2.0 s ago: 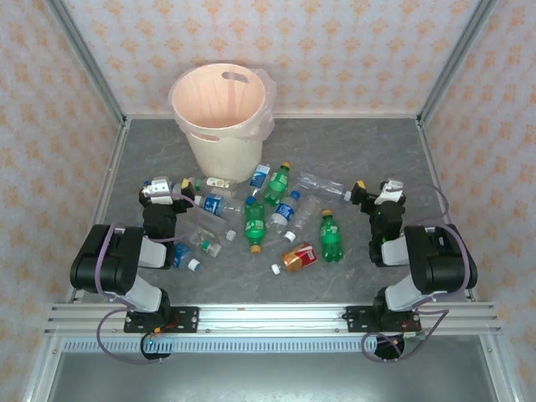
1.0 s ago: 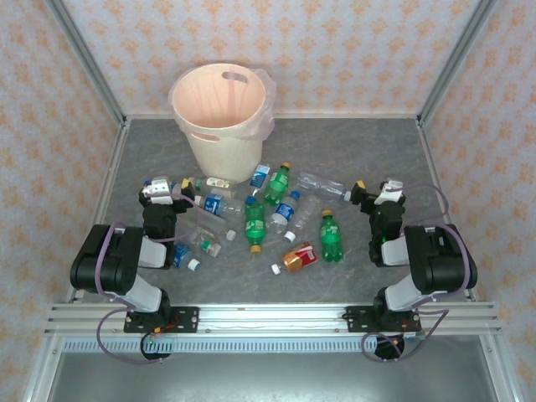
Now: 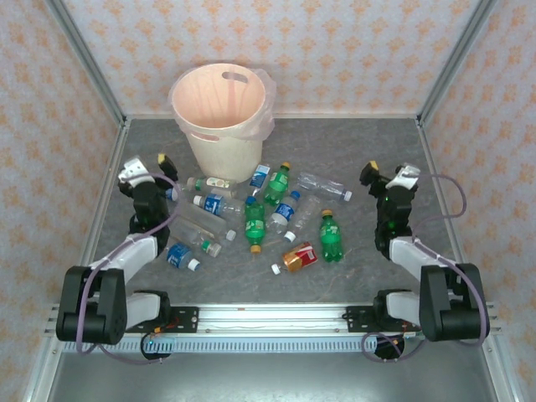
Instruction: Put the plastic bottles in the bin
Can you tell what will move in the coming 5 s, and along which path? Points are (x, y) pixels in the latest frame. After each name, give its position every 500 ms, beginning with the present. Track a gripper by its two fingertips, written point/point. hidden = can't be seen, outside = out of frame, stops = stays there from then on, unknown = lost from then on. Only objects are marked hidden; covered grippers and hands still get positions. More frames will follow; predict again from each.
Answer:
water bottle with blue label and white cap: (173, 252) (173, 252) (173, 252) (173, 252) (173, 253) (173, 254) (173, 255) (173, 256) (173, 256) (174, 257) (174, 236)
robot's left gripper: (130, 172)/(159, 157) (142, 180)/(164, 160) (150, 201)/(171, 179) (147, 231)/(167, 206) (159, 253)/(175, 227) (159, 259)/(176, 234) (160, 260)/(174, 236) (158, 263)/(172, 238) (159, 264)/(171, 243) (165, 266)/(177, 246) (166, 256)/(175, 240)
robot's right gripper: (375, 164)/(402, 175) (374, 155)/(396, 173) (353, 159)/(375, 174) (339, 151)/(361, 163) (320, 153)/(343, 162) (310, 149)/(334, 158) (305, 151)/(330, 159) stops

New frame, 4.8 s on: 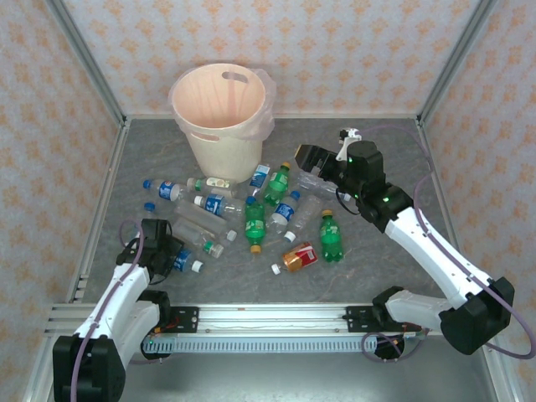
water bottle with blue label and white cap: (174, 257) (174, 203) (174, 150) (198, 93) (228, 112) hidden hidden hidden hidden hidden hidden
robot's left gripper: (167, 262)/(176, 246) (163, 229)/(171, 213) (161, 160)/(168, 143) (189, 80)/(197, 65) (201, 85)/(215, 65) (189, 83)/(208, 58) (177, 107)/(198, 84) (178, 134)/(200, 115) (175, 139)/(197, 120) (170, 145)/(194, 127) (168, 147)/(192, 129)
robot's right gripper: (301, 150)/(326, 158) (301, 151)/(326, 159) (296, 147)/(321, 154) (294, 145)/(319, 151) (297, 144)/(322, 151) (297, 143)/(323, 151) (292, 155)/(321, 162) (298, 168)/(328, 172) (304, 177)/(331, 174) (304, 185)/(329, 178) (317, 178)/(340, 173)

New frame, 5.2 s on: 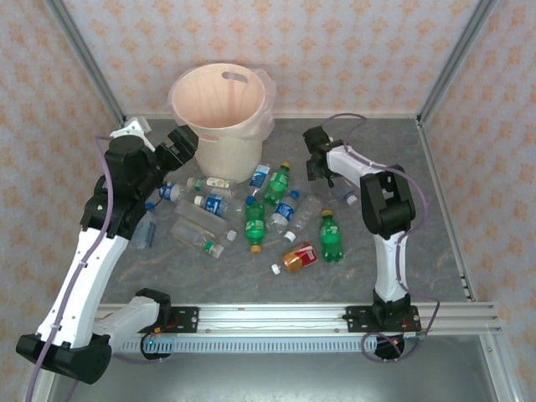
clear unlabeled bottle with white cap: (335, 180) (331, 180) (329, 168) (323, 128) (292, 65) (254, 63) hidden hidden hidden hidden hidden
robot's left gripper: (165, 149)/(189, 131) (162, 151)/(187, 134) (162, 152)/(186, 134) (162, 152)/(186, 134) (163, 152)/(187, 134) (159, 155)/(182, 138) (164, 159)/(187, 142) (162, 167)/(186, 147) (146, 192)/(168, 169) (122, 215)/(143, 190) (129, 235)/(146, 209)
robot's right gripper: (318, 174)/(341, 170) (319, 173)/(336, 170) (326, 164)/(338, 162) (322, 110)/(336, 111) (282, 35)/(298, 38) (241, 44)/(255, 47) (229, 50)/(253, 53) (239, 52)/(271, 57) (272, 111)/(303, 115) (288, 133)/(317, 137) (296, 135)/(324, 140)

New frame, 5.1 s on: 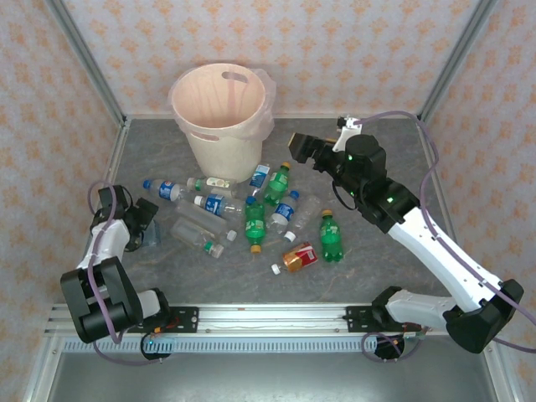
bluish clear bottle with blue cap: (148, 225) (149, 228) (148, 226) (148, 225) (141, 188) (149, 141) (179, 106) (211, 82) (215, 79) hidden hidden
robot's left gripper: (135, 237)/(150, 211) (141, 239)/(154, 214) (143, 239)/(160, 220) (144, 234)/(155, 222) (136, 198)/(146, 184) (145, 146)/(156, 132) (170, 93)/(181, 79) (207, 87)/(219, 74) (208, 82)/(223, 70) (204, 88)/(230, 68) (202, 104)/(228, 86)
robot's right gripper: (296, 136)/(325, 141) (295, 141)/(324, 146) (298, 142)/(327, 147) (299, 143)/(327, 149) (297, 143)/(325, 150) (298, 140)/(325, 148) (299, 140)/(326, 147) (308, 140)/(334, 148) (308, 144)/(335, 152) (311, 150)/(338, 160) (315, 180)/(341, 188)

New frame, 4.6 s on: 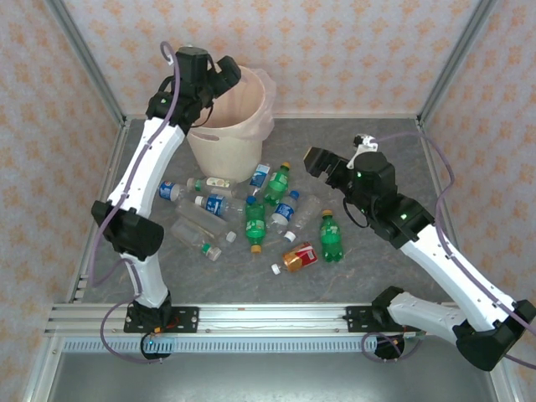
green soda bottle with yellow cap: (331, 238) (331, 238) (331, 238) (331, 238) (331, 238) (333, 237) (332, 212) (317, 150) (289, 98) (248, 73) (239, 86)
robot's left gripper: (203, 88)/(229, 68) (204, 109)/(229, 92) (207, 127)/(233, 113) (205, 127)/(232, 113) (202, 127)/(230, 114) (198, 127)/(226, 113) (197, 128)/(225, 114) (179, 132)/(208, 116) (161, 138)/(191, 120) (158, 149)/(188, 132) (159, 152)/(190, 135)
robot's right gripper: (312, 152)/(339, 162) (316, 187)/(341, 195) (320, 221)/(344, 227) (319, 231)/(342, 237) (320, 230)/(340, 236) (325, 234)/(342, 239) (330, 215)/(346, 220) (321, 149)/(337, 154) (275, 88)/(290, 94) (233, 58)/(248, 63) (227, 69)/(245, 75)

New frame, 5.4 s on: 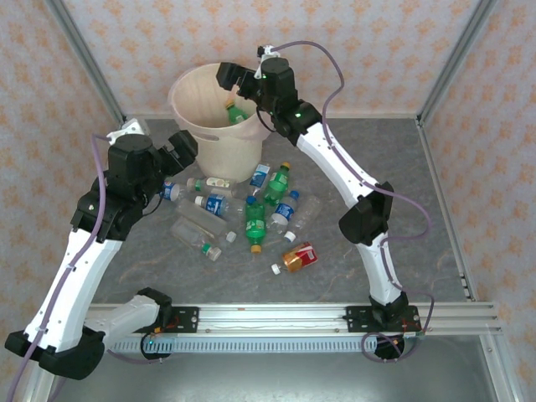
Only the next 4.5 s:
green soda bottle with yellow cap: (239, 121) (235, 134) stops
clear bottle with green neck band: (195, 238) (195, 238) (194, 239) (193, 240) (193, 240) (187, 242) (181, 213) (175, 152) (180, 104) (204, 106)
robot's left gripper: (157, 156)/(186, 137) (158, 191)/(183, 169) (171, 234)/(190, 216) (176, 240)/(193, 223) (177, 245)/(193, 229) (176, 246)/(190, 234) (170, 215)/(184, 201) (161, 151)/(174, 136) (165, 99)/(176, 83) (183, 77)/(196, 64)
robot's right gripper: (222, 69)/(249, 77) (238, 74)/(268, 82) (269, 116)/(298, 123) (286, 128)/(314, 136) (286, 130)/(314, 138) (286, 131)/(314, 140) (288, 131)/(316, 140) (290, 134)/(318, 144) (296, 132)/(324, 142) (303, 134)/(330, 144)

